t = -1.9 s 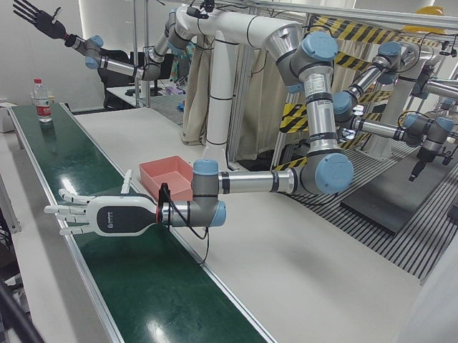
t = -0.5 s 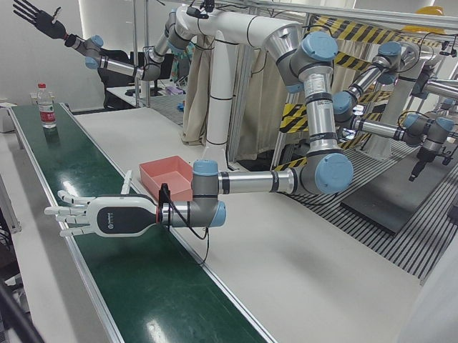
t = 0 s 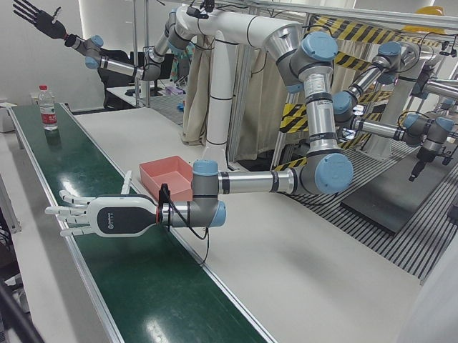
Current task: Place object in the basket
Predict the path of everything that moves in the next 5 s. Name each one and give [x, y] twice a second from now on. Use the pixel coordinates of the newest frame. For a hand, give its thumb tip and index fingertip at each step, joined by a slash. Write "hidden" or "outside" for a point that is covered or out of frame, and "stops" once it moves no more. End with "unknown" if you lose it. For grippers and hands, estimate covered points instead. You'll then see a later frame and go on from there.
clear plastic bottle with red cap and label: [47, 110] [49, 112] [51, 113] [52, 116] [54, 118] [56, 120] [57, 123] [59, 125] [61, 127] [63, 130] [65, 133]

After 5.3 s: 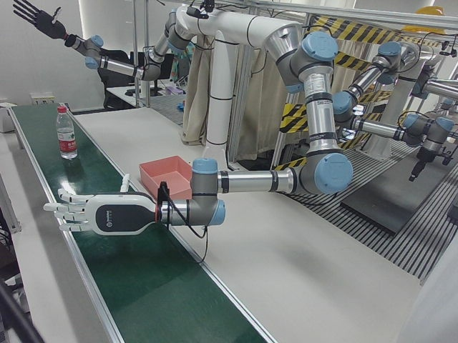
clear plastic bottle with red cap and label: [66, 134] [68, 137] [71, 140] [73, 144] [75, 147] [78, 151] [80, 155] [83, 159] [85, 162] [88, 166] [91, 171]
right robot hand (white): [127, 175]/[60, 191] [128, 174]/[59, 190] [129, 171]/[60, 186] [130, 166]/[62, 179] [129, 162]/[65, 176] [129, 159]/[68, 174] [128, 155]/[69, 169] [126, 153]/[68, 162] [124, 154]/[69, 164] [123, 156]/[69, 167] [120, 156]/[65, 168]

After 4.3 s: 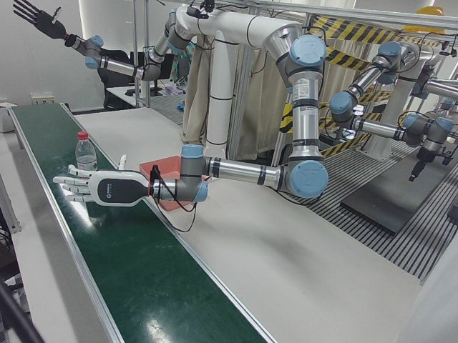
clear plastic bottle with red cap and label: [87, 165] [90, 170] [93, 174] [95, 176] [96, 177] [111, 161] [126, 144] [141, 135] [155, 141] [161, 140] [161, 146]
right robot hand (white): [124, 156]/[70, 167] [121, 156]/[66, 168] [117, 156]/[62, 168] [113, 160]/[65, 168] [109, 164]/[71, 167] [121, 149]/[88, 151] [133, 134]/[105, 135] [147, 125]/[121, 126] [163, 131]/[133, 133] [172, 125]/[139, 132] [173, 115]/[139, 128]

